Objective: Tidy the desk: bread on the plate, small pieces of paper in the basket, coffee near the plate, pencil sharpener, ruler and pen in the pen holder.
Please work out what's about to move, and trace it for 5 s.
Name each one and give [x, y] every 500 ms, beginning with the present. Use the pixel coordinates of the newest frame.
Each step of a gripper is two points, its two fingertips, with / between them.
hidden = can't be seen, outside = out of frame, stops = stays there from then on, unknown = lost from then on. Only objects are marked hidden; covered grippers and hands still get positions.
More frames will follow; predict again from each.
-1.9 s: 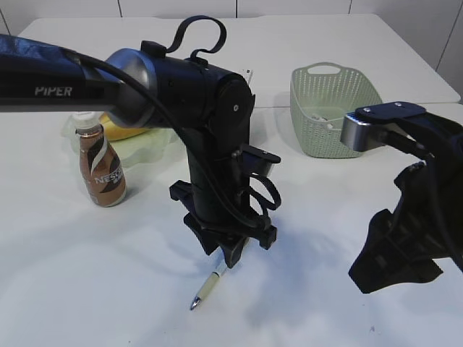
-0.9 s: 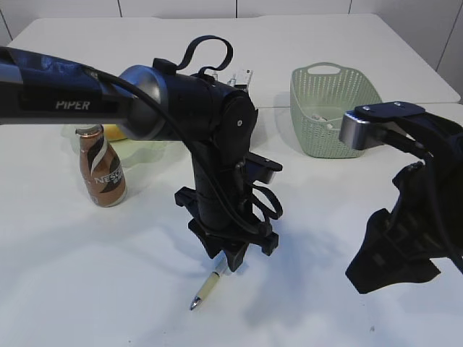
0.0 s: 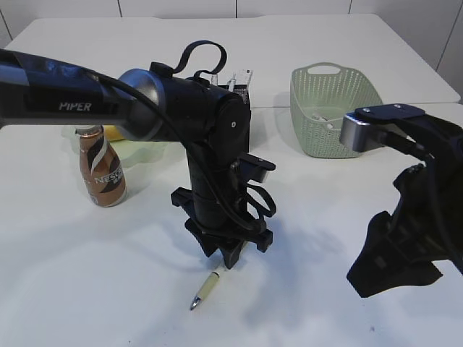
pale yellow-green pen: [220, 274] [220, 274] [220, 274] [220, 274] [219, 273] [218, 272] [218, 270] [223, 246] [243, 179] [263, 111] [256, 57]
robot's left gripper: [219, 254]/[236, 263] [220, 256]/[236, 265] [222, 264]/[237, 272] [223, 265]/[236, 272] [231, 263]/[235, 266] [231, 263]/[235, 265] [231, 258]/[235, 260] [236, 236]/[241, 238] [251, 175]/[255, 177] [267, 109]/[271, 112] [259, 51]/[263, 53]
robot's right gripper: [355, 290]/[375, 274] [355, 289]/[375, 273] [354, 287]/[374, 271] [354, 287]/[374, 271] [353, 287]/[374, 271] [353, 287]/[373, 271] [353, 287]/[373, 271] [351, 280]/[371, 265] [349, 276]/[369, 261] stops

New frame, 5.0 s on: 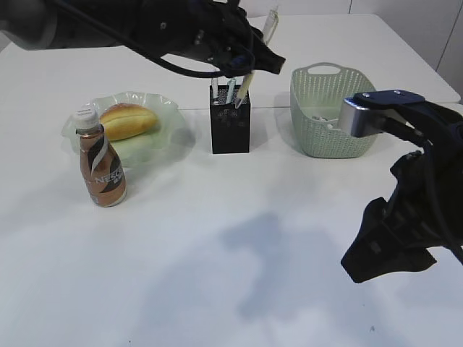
pale yellow-green pen: [256, 57] [251, 11] [243, 16] [237, 32] [232, 48] [227, 63] [228, 71] [228, 80] [228, 86] [236, 108] [236, 108]
robot's left gripper: [259, 51]/[263, 53] outside [245, 6]/[249, 6] [239, 20]/[242, 20] [230, 36]/[233, 37] [228, 57]/[232, 57] [228, 68]/[232, 68] [228, 77]/[232, 78] [228, 78]/[232, 78] [221, 79]/[240, 81] [220, 64]/[240, 67]

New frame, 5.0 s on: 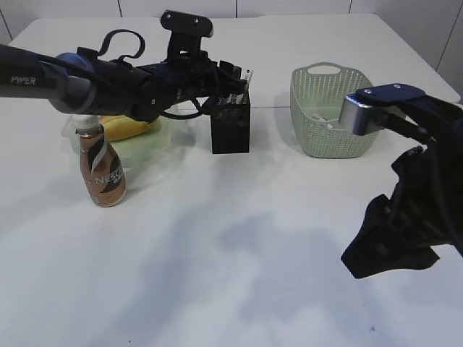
robot's left gripper: [220, 67]/[240, 70] [212, 33]/[233, 37] outside outside outside outside stops
robot's right gripper: [350, 272]/[368, 255] [362, 258]/[380, 239] [396, 226]/[416, 201] [423, 189]/[441, 161] outside outside outside stops

